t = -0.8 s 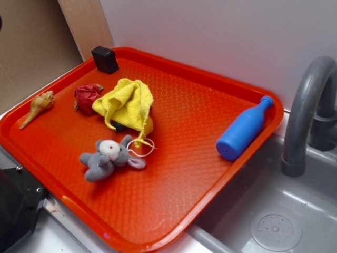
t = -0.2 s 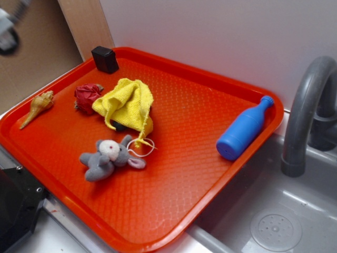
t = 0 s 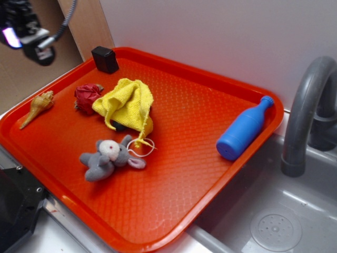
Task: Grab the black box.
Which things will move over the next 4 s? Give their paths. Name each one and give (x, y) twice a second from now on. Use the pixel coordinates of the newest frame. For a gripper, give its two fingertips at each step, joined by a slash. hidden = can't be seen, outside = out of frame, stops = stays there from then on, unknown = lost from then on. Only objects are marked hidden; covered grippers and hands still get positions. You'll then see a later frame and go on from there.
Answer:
black box: (105, 60) (105, 60) (105, 60) (105, 60) (105, 60) (105, 60) (108, 60) (109, 59) (101, 50)
robot's right gripper: (18, 48)/(41, 60) (53, 53)/(75, 63) (63, 33)/(86, 39) (75, 35)/(98, 40) (76, 37)/(105, 34) (81, 54)/(112, 43) (96, 76)/(124, 65) (104, 72)/(124, 65) (94, 66)/(115, 61)

